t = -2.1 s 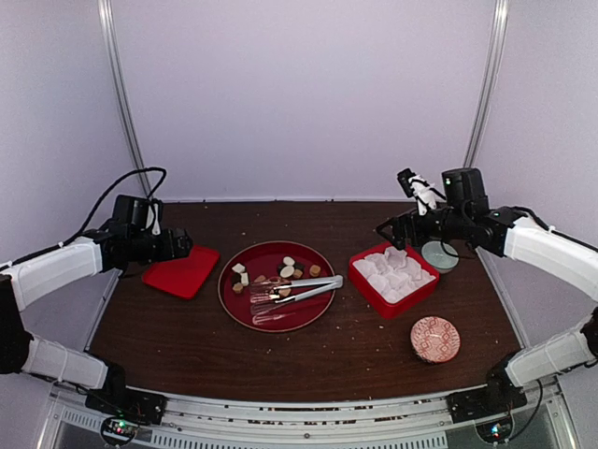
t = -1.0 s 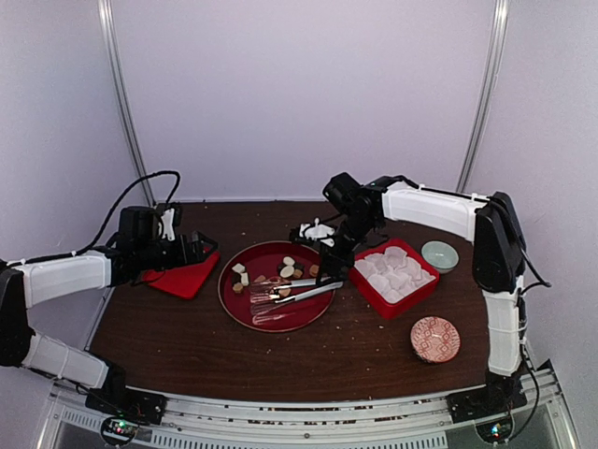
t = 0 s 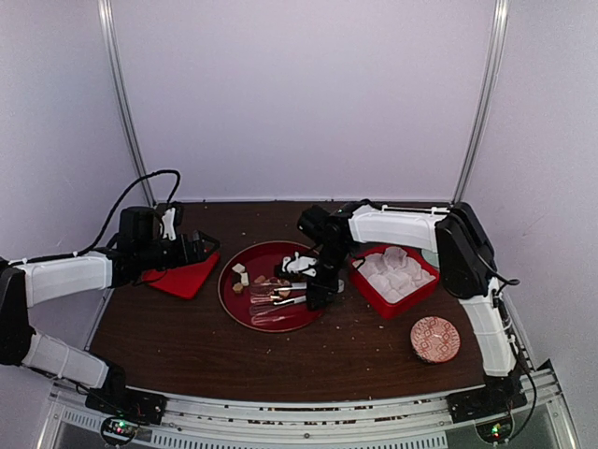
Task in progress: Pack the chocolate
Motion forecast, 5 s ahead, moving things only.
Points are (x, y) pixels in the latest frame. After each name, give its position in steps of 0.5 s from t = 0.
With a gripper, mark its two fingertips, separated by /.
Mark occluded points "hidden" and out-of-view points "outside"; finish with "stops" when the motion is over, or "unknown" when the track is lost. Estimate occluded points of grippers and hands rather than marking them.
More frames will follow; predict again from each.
robot's right gripper: (311, 309)/(312, 288) (310, 308)/(315, 288) (301, 311)/(307, 290) (301, 311)/(307, 296) (295, 312)/(305, 299) (290, 312)/(304, 297) (289, 315)/(303, 298) (294, 316)/(307, 299) (297, 317)/(309, 301) (297, 299)/(317, 273) (300, 312)/(314, 286)

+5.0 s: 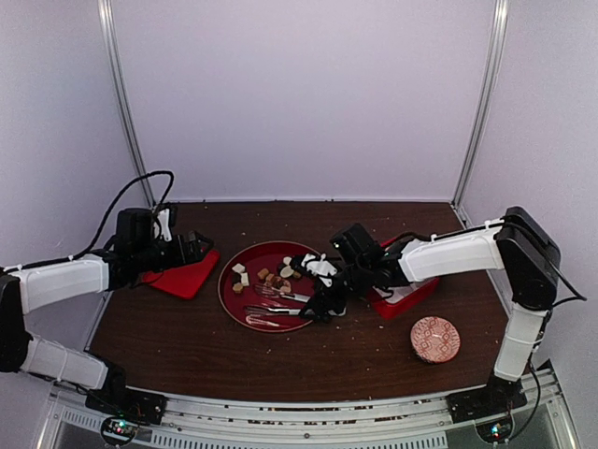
metal tongs with white handle: (296, 304) (296, 304) (296, 303) (295, 301) (294, 299) (295, 297) (297, 297) (300, 297) (302, 294) (305, 285) (315, 278)
robot's right gripper: (301, 314)/(314, 288) (303, 317)/(313, 294) (302, 318)/(311, 297) (298, 318)/(307, 299) (293, 313)/(303, 296) (294, 311)/(305, 294) (298, 311)/(311, 296) (300, 311)/(312, 296) (301, 310)/(312, 297) (301, 295)/(311, 282) (319, 292)/(329, 279)

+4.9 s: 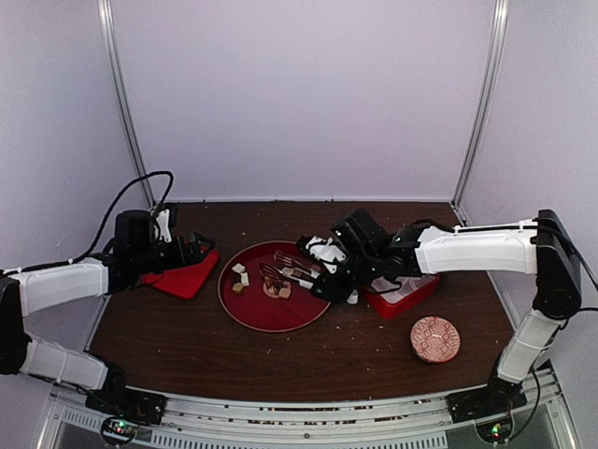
metal tongs with white handle: (309, 280) (332, 275) (330, 266) (335, 276) (342, 272) (342, 289) (336, 298) (328, 297) (322, 296) (319, 295) (319, 292)
robot's left gripper: (190, 251)/(214, 244) (188, 258)/(212, 250) (185, 264)/(209, 256) (184, 258)/(209, 250) (185, 258)/(209, 249) (180, 260)/(204, 251) (174, 261)/(198, 254) stops
robot's right gripper: (312, 293)/(322, 280) (335, 287)/(345, 276) (330, 275)/(340, 266) (334, 284)/(344, 276) (342, 283)/(351, 274) (343, 300)/(352, 291) (339, 310)/(347, 299) (332, 308)/(339, 296) (328, 309)/(334, 297) stops

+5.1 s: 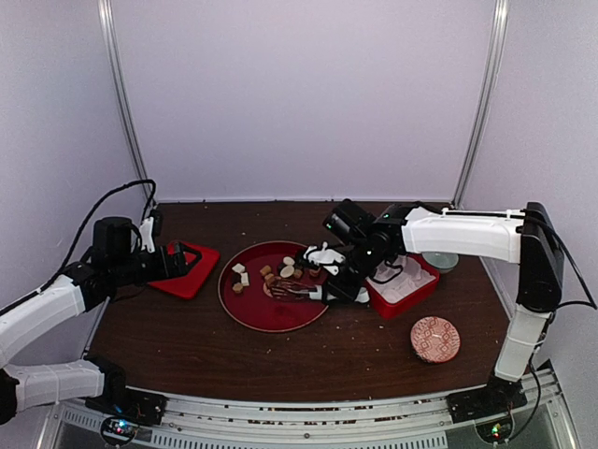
metal tongs with white handle: (319, 292) (372, 258) (390, 268) (402, 275) (400, 277) (397, 264) (359, 269) (350, 277) (343, 279) (334, 275) (349, 272)
tan square chocolate: (279, 290) (331, 242) (356, 253) (372, 263) (367, 269) (364, 274) hidden hidden hidden hidden hidden
robot's right gripper: (325, 302)/(330, 292) (368, 273)/(375, 266) (409, 276)/(417, 273) (402, 284)/(410, 282) (400, 285)/(409, 282) (398, 276)/(408, 273) (358, 273)/(368, 266) (351, 289)/(361, 281) (344, 291)/(355, 283) (337, 285)/(347, 278) (344, 280)/(353, 273)

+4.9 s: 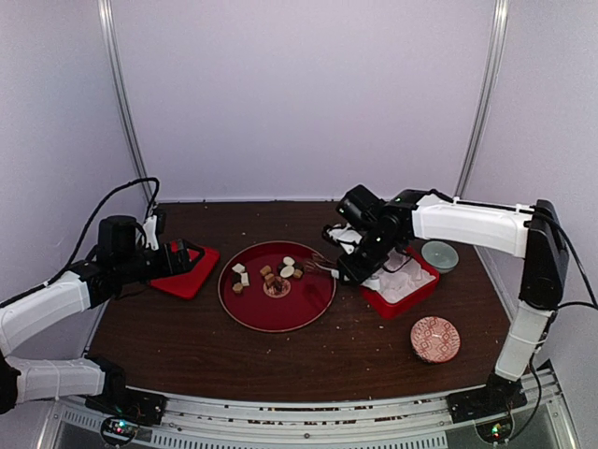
metal tongs with white handle: (342, 273) (389, 263) (413, 285) (409, 286) (405, 275) (363, 276) (335, 279) (328, 282) (332, 281) (341, 280) (405, 275)
caramel cube chocolate: (311, 265) (356, 247) (383, 270) (378, 276) (372, 284) hidden hidden (372, 284) (372, 284) hidden (372, 284)
small tan chocolate: (297, 273) (297, 273) (297, 273) (297, 273) (297, 273) (297, 273) (297, 273) (297, 273) (300, 273) (307, 271) (374, 257)
robot's right gripper: (343, 281)/(352, 275) (394, 273)/(403, 268) (413, 295)/(422, 292) (408, 298)/(419, 294) (405, 287)/(416, 282) (352, 283)/(363, 276) (336, 291)/(345, 284) (329, 291)/(338, 284) (325, 288)/(333, 282) (344, 289)/(351, 283) (407, 282)/(415, 278)

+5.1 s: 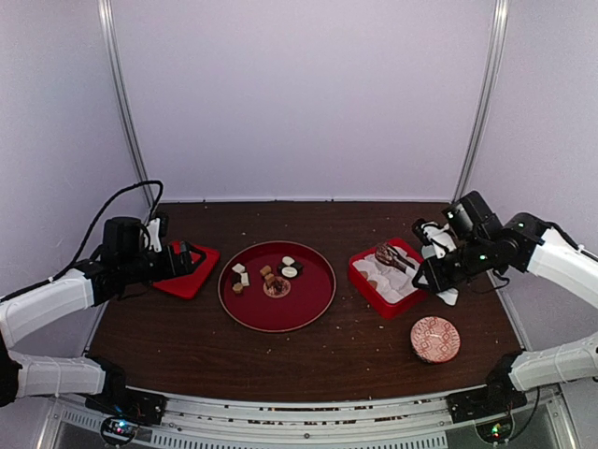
metal tongs with white handle: (415, 274) (426, 300) (426, 303) (425, 303) (410, 281) (358, 273) (329, 283) (321, 281) (313, 278) (306, 275) (305, 278)
small tan chocolate: (384, 254) (397, 284) (396, 288) (395, 293) (393, 299) stops
robot's right gripper: (413, 283)/(422, 280) (426, 309)/(435, 306) (426, 313)/(434, 310) (425, 313)/(435, 309) (408, 283)/(418, 279) (353, 285)/(363, 280) (330, 296)/(339, 290) (320, 295)/(329, 290) (312, 289)/(323, 283) (305, 285)/(316, 279) (306, 288)/(315, 282)

